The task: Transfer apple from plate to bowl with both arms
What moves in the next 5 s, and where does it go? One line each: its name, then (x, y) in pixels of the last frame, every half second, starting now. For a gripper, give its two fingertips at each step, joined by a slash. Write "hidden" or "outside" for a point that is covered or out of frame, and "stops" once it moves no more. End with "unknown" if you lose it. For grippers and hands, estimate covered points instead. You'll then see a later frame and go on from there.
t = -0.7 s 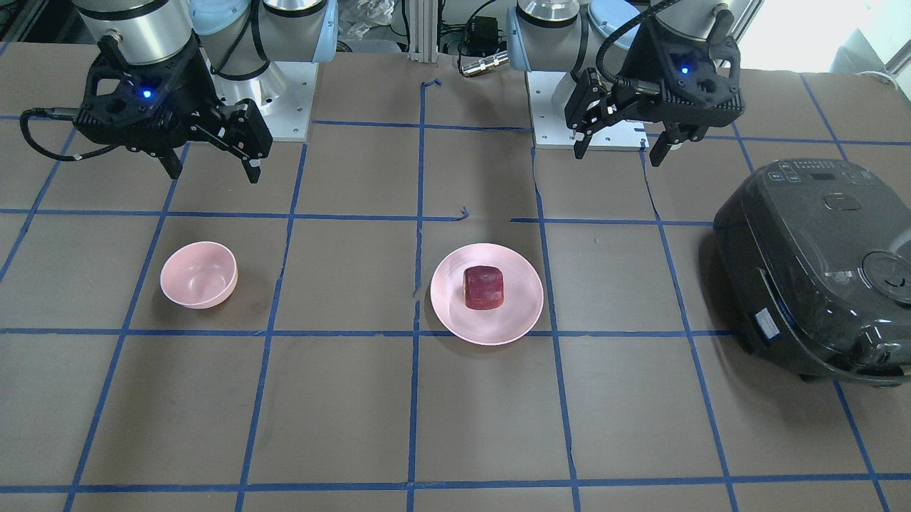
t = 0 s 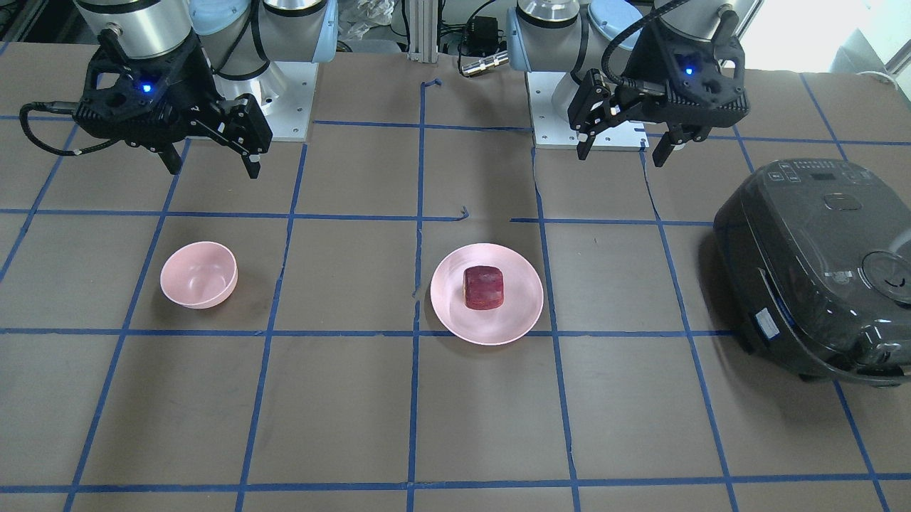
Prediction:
small pink bowl: (198, 274) (198, 274) (198, 274) (198, 274) (198, 274) (198, 274) (198, 274) (198, 274) (198, 274) (202, 277) (225, 281)
robot's left gripper: (652, 163)/(583, 158) (652, 163)/(583, 158) (636, 180)/(569, 177) (566, 232)/(507, 237) (524, 277)/(471, 282) (512, 290)/(462, 294) (501, 294)/(465, 297) (502, 301)/(463, 307) (507, 284)/(464, 293) (505, 273)/(462, 284) (503, 274)/(460, 287)
robot's right gripper: (253, 174)/(182, 170) (248, 173)/(176, 168) (238, 175)/(165, 168) (240, 176)/(166, 170) (223, 183)/(150, 175) (121, 208)/(51, 197) (111, 270)/(49, 259) (176, 267)/(124, 261) (192, 276)/(145, 271) (187, 277)/(172, 276) (199, 280)/(197, 280)

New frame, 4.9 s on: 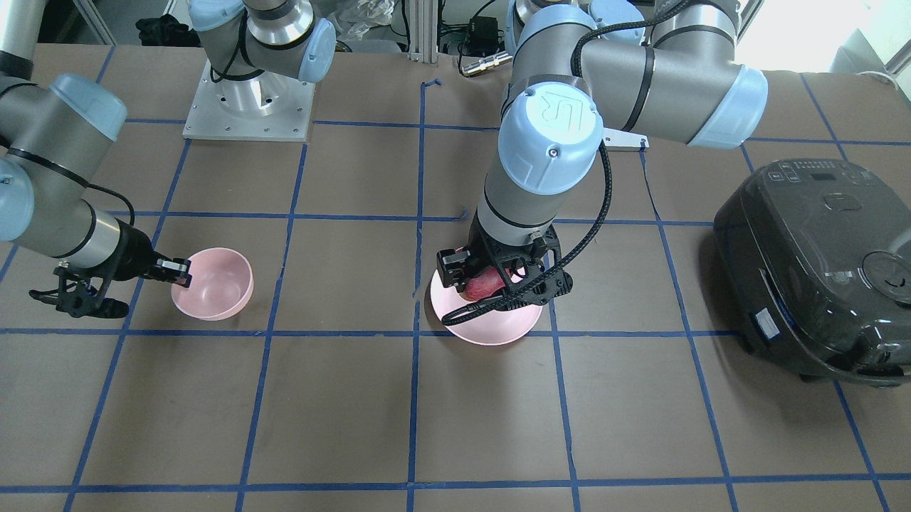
dark red apple: (484, 280) (462, 274) (435, 265) (394, 252) (373, 251) (371, 260) (368, 268) stops
small pink bowl: (212, 283) (297, 270) (360, 261) stops
robot's left gripper: (503, 273)/(461, 286) (491, 272)/(451, 288) (449, 257)/(413, 279) (406, 243)/(374, 266) (383, 243)/(353, 265) (377, 256)/(348, 277) (386, 262)/(345, 288) (404, 265)/(351, 284) (473, 186)/(410, 196) (587, 181)/(518, 176) (646, 205)/(572, 200)
robot's right gripper: (191, 281)/(189, 280) (299, 268)/(297, 268) (334, 262)/(331, 263) (315, 269)/(280, 270) (214, 269)/(155, 262) (189, 254)/(126, 245) (189, 229)/(125, 221) (218, 201)/(156, 197) (237, 182)/(171, 179) (231, 173)/(160, 171) (234, 173)/(162, 172)

